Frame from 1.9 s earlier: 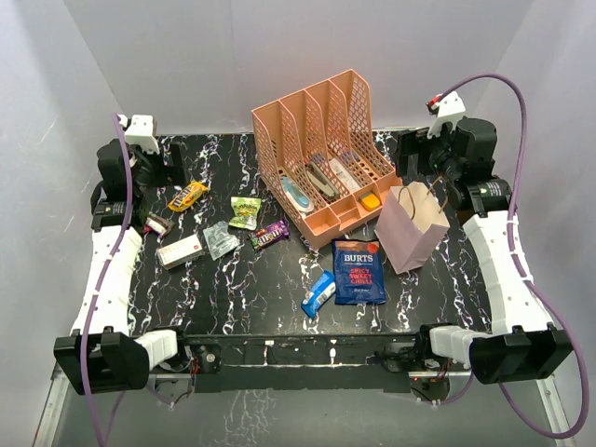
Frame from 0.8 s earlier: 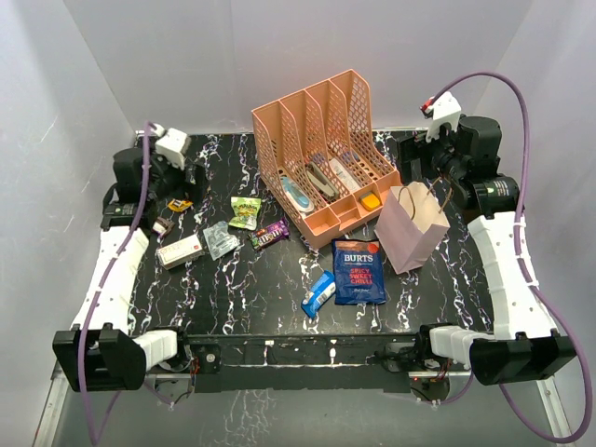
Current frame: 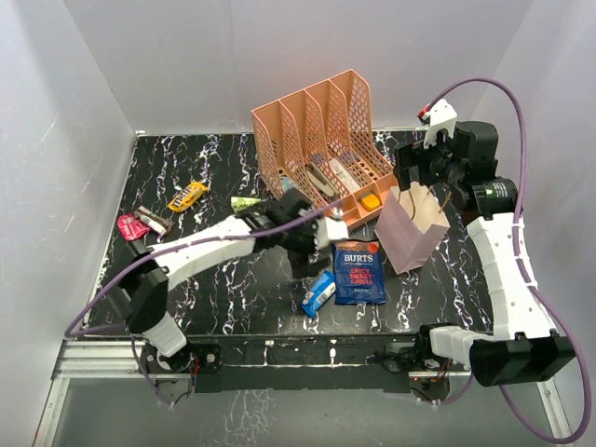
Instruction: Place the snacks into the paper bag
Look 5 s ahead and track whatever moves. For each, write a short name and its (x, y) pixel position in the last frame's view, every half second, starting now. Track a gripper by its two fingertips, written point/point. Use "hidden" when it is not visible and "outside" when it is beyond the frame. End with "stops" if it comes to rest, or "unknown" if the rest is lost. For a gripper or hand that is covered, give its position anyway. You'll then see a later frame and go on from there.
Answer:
dark blue Burts chips bag: (359, 272) (359, 272) (359, 272) (357, 268) (353, 259) (333, 236) (327, 214) (329, 206) (357, 179) (387, 152) (403, 164)
robot's left gripper: (314, 247)/(317, 276) (346, 288)/(338, 314) (347, 288)/(339, 308) (343, 291)/(341, 296) (342, 278)/(341, 279) (323, 227)/(323, 228) (309, 196)/(309, 197) (310, 199)/(310, 200) (300, 184)/(302, 197) (266, 156)/(281, 183) (265, 161)/(280, 188)
robot's right gripper: (395, 170)/(429, 157) (396, 171)/(430, 160) (394, 174)/(427, 163) (393, 178)/(425, 167) (389, 176)/(419, 161) (376, 162)/(401, 138) (335, 208)/(343, 174) (330, 210)/(332, 196) (339, 196)/(339, 195) (405, 146)/(405, 145) (440, 147)/(441, 147)

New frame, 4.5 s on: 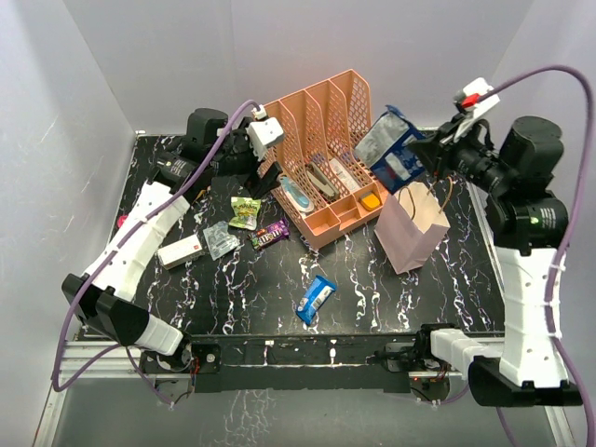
dark blue Burts chips bag: (391, 150) (403, 164) (415, 179) (423, 191) (418, 192) (416, 198) (415, 204) (413, 212) (413, 221) (413, 229) (413, 230)
robot's left gripper: (265, 157)/(281, 184) (265, 161)/(280, 188) (266, 165)/(280, 192) (267, 166)/(280, 195) (267, 168)/(280, 197) (267, 168)/(280, 197) (267, 169)/(280, 198) (267, 171)/(280, 200) (268, 173)/(281, 203) stops
robot's right gripper: (408, 144)/(409, 144) (440, 149)/(441, 148) (436, 169)/(436, 169) (427, 176)/(428, 175) (420, 175)/(420, 174) (419, 168)/(420, 168) (416, 179)/(416, 179) (415, 199)/(416, 198) (415, 210)/(417, 208) (414, 212)/(421, 208) (411, 218)/(428, 209)

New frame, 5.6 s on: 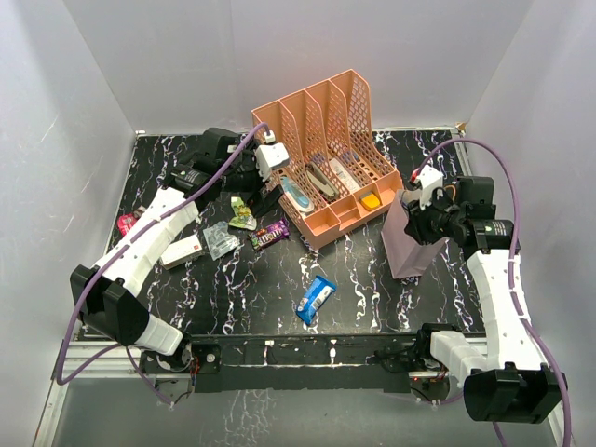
dark blue Burts chips bag: (413, 230) (396, 230) (376, 238) (360, 242) (349, 244) stops
purple candy packet: (269, 235) (269, 235) (269, 235) (269, 235) (269, 235) (269, 235) (269, 235) (269, 233) (273, 213) (282, 201) (280, 251)
pink paper bag: (413, 235) (395, 236) (374, 244) (358, 247) (349, 248) stops
robot's left gripper: (268, 177)/(281, 206) (257, 177)/(275, 204) (244, 189)/(263, 213) (243, 203)/(262, 226) (247, 220)/(263, 241) (256, 226)/(267, 246) (263, 232)/(269, 248) (264, 238)/(266, 243) (265, 221)/(267, 226) (283, 177)/(286, 184) (281, 186)/(284, 194)
robot's right gripper: (405, 229)/(409, 226) (398, 229)/(399, 229) (384, 239)/(384, 238) (359, 242)/(359, 241) (355, 240)/(356, 236) (358, 246)/(363, 227) (366, 239)/(376, 217) (367, 219)/(381, 196) (349, 174)/(363, 154) (308, 164)/(320, 152) (308, 166)/(319, 156)

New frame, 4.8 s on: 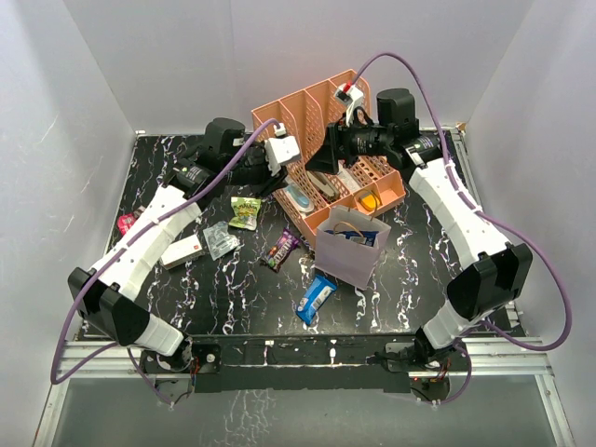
dark blue Burts chips bag: (350, 244) (350, 244) (350, 244) (350, 244) (363, 238) (378, 228) stops
purple candy packet: (280, 250) (279, 253) (280, 252) (280, 252) (280, 252) (280, 252) (282, 251) (281, 247) (292, 197) (297, 178) (298, 178)
pink paper bag: (350, 247) (350, 247) (350, 247) (350, 247) (361, 240) (376, 230) stops
robot's left gripper: (286, 178)/(288, 185) (270, 224)/(278, 242) (276, 243)/(289, 261) (276, 246)/(287, 262) (275, 250)/(285, 264) (275, 251)/(284, 264) (278, 254)/(280, 257) (277, 251)/(277, 251) (288, 196)/(288, 196) (292, 184)/(292, 184) (294, 185)/(294, 185)
robot's right gripper: (307, 165)/(317, 156) (326, 180)/(340, 162) (363, 215)/(380, 193) (370, 221)/(377, 213) (386, 211)/(387, 210) (395, 199)/(396, 198) (390, 204)/(399, 189) (383, 174)/(401, 152) (338, 164)/(352, 149) (311, 169)/(321, 159) (307, 173)/(312, 168)

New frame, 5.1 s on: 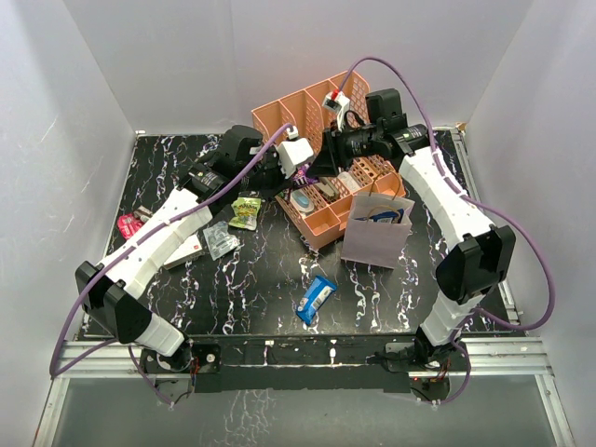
purple candy packet: (298, 178) (300, 177) (338, 160) (377, 177) (380, 190) (381, 203) (379, 200) (376, 195) (374, 201) hidden hidden
robot's left gripper: (294, 185)/(294, 185) (291, 179)/(296, 189) (270, 168)/(284, 191) (260, 169)/(275, 193) (258, 173)/(273, 196) (258, 180)/(274, 205) (260, 181)/(275, 207) (259, 181)/(275, 207) (261, 181)/(276, 208) (270, 202)/(286, 225) (301, 265)/(312, 288)
robot's right gripper: (306, 173)/(311, 168) (308, 171)/(308, 170) (352, 154)/(353, 154) (385, 172)/(385, 171) (389, 186)/(389, 186) (385, 194)/(385, 193) (383, 187)/(383, 186) (379, 184)/(380, 183) (375, 194)/(377, 190) (369, 196)/(379, 180) (362, 187)/(382, 163)

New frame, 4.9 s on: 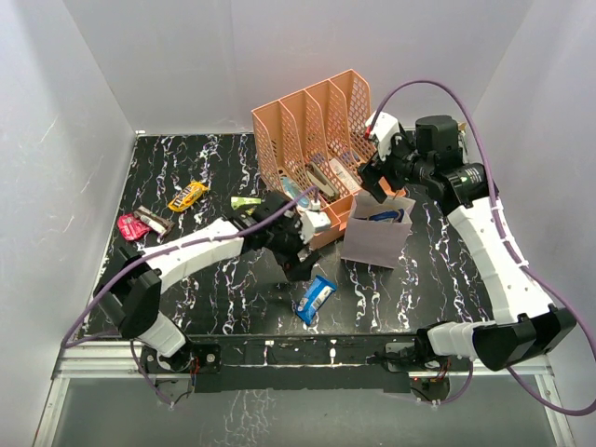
small blue snack packet: (316, 299) (315, 301) (315, 301) (315, 297) (315, 294) (315, 294) (309, 292) (302, 281) (295, 251) (296, 238) (298, 239)
robot's left gripper: (297, 254)/(309, 278) (305, 286)/(318, 310) (305, 289)/(315, 314) (296, 283)/(302, 304) (296, 281)/(301, 304) (302, 284)/(304, 298) (298, 291)/(298, 296) (290, 282)/(291, 285) (285, 256)/(285, 258) (288, 240)/(288, 243) (291, 244)/(291, 246)
robot's right gripper: (362, 184)/(382, 160) (366, 191)/(387, 168) (369, 192)/(391, 168) (367, 194)/(388, 170) (366, 195)/(386, 170) (365, 195)/(385, 171) (365, 197)/(386, 171) (361, 192)/(380, 163) (340, 196)/(349, 161) (324, 246)/(320, 214) (315, 250)/(310, 222)

